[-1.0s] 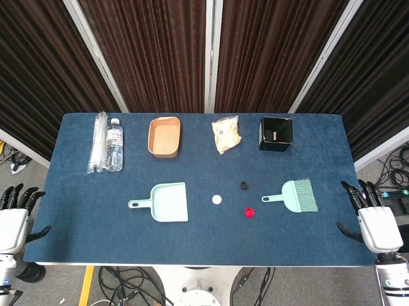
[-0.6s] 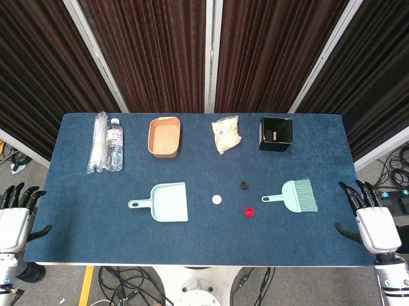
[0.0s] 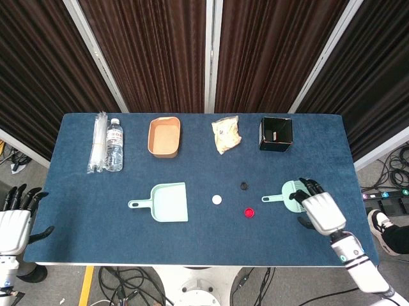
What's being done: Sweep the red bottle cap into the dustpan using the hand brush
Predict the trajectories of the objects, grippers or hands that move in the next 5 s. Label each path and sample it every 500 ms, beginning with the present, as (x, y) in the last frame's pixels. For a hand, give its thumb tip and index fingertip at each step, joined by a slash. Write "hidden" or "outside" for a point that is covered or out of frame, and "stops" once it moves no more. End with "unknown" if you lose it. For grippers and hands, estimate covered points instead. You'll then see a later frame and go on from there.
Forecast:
mint green dustpan: (165, 202) (165, 202) (165, 202) (165, 202) (165, 202) (165, 202) (165, 202) (165, 202) (165, 202) (166, 203) (173, 203)
mint green hand brush: (296, 196) (296, 196) (296, 196) (296, 196) (295, 194) (296, 183) (297, 173) (298, 178) (297, 180) (292, 185) (257, 193)
left robot hand: (54, 228)/(49, 193) (54, 229)/(50, 195) (57, 229)/(53, 195) (60, 226)/(57, 192) (69, 219)/(69, 186) (94, 215)/(99, 184) (124, 215)/(131, 189) (137, 212)/(142, 191) (137, 212)/(142, 191) (137, 212)/(144, 191) (144, 209)/(152, 189)
right robot hand: (298, 218)/(290, 197) (276, 205)/(267, 189) (273, 203)/(265, 187) (273, 203)/(264, 187) (276, 201)/(266, 185) (282, 190)/(275, 173) (288, 180)/(283, 160) (288, 184)/(283, 164) (287, 186)/(281, 166) (283, 190)/(277, 171) (248, 197)/(241, 179)

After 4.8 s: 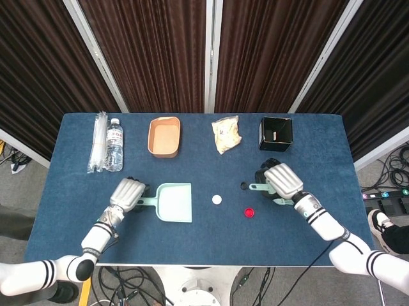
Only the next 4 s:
mint green dustpan: (169, 203) (179, 203) (188, 205) (191, 206) (193, 207) stops
mint green hand brush: (273, 191) (234, 196) (203, 205) (240, 208) (229, 211) (201, 207) (215, 199) (251, 196) (261, 198)
red bottle cap: (249, 212) (249, 212) hidden hidden hidden (200, 222) (195, 219) (189, 219) (189, 219)
black bottle cap: (244, 185) hidden hidden (206, 203) (207, 203) hidden hidden (190, 199) (190, 199)
white bottle cap: (217, 200) (217, 200) hidden (210, 210) hidden hidden hidden (187, 208) (187, 208)
left robot hand: (140, 209)/(148, 189) (150, 208)/(158, 187) (159, 206)/(168, 188) (162, 208)/(172, 189) (164, 210)/(175, 190) (167, 211)/(178, 192) (166, 209)/(179, 190) (168, 200)/(178, 181) (130, 185)/(135, 161)
right robot hand: (264, 194)/(257, 177) (225, 200)/(218, 183) (193, 210)/(187, 199) (230, 213)/(225, 199) (219, 214)/(214, 201) (192, 211)/(190, 198) (204, 204)/(202, 192) (241, 201)/(235, 187) (261, 201)/(244, 177)

